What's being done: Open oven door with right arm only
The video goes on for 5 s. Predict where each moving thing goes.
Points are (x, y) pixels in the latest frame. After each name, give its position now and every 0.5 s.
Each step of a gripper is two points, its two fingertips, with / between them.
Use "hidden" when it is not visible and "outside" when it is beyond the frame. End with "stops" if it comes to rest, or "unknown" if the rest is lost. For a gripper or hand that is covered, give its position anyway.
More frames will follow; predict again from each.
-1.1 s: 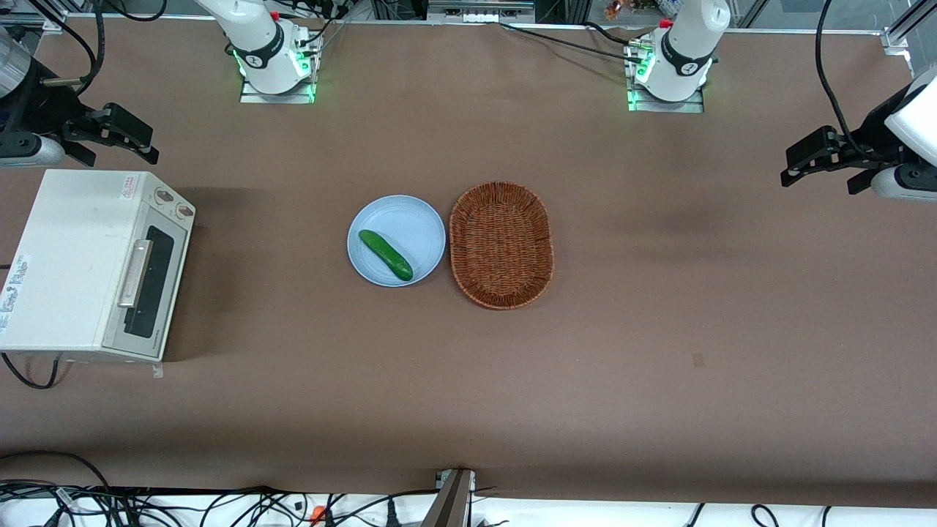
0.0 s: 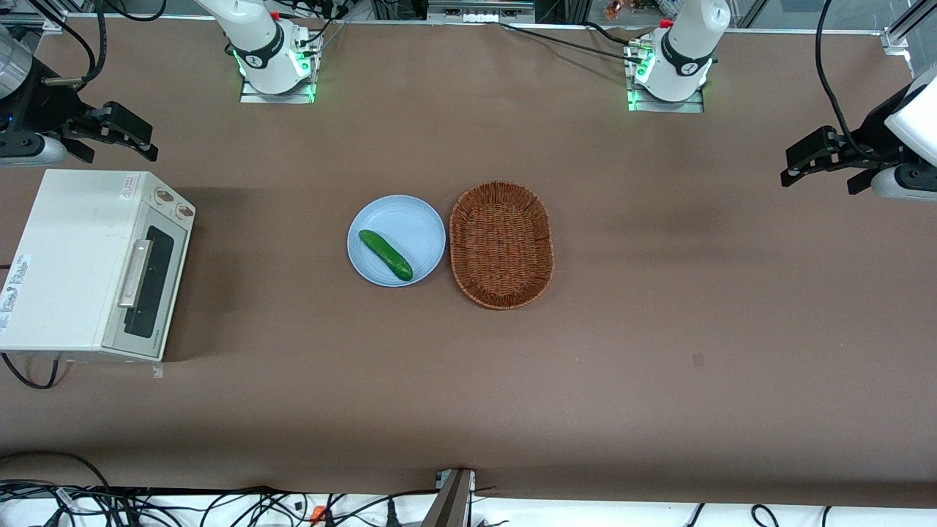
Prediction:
oven door with window: (151, 285) (151, 285) (151, 285) (151, 285) (151, 285) (151, 285) (151, 285) (163, 287) (182, 289) (198, 292) (207, 296)
left gripper: (154, 161)/(157, 151) (152, 161)/(155, 151) (152, 168)/(155, 158) (151, 241)/(155, 229) (146, 270)/(150, 258) (140, 276)/(145, 263) (140, 276)/(143, 264) (169, 286)/(172, 276) (212, 303)/(215, 293) (247, 317)/(250, 307) (244, 307)/(248, 295)

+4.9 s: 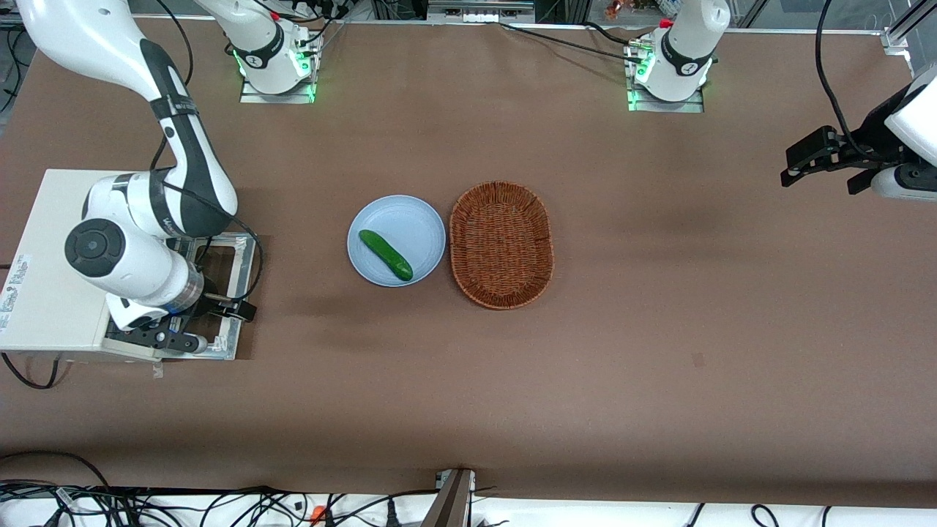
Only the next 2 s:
left gripper: (252, 321)/(255, 309) (215, 250)/(219, 239) (181, 179)/(186, 168) (168, 163)/(171, 153) (173, 161)/(176, 151)

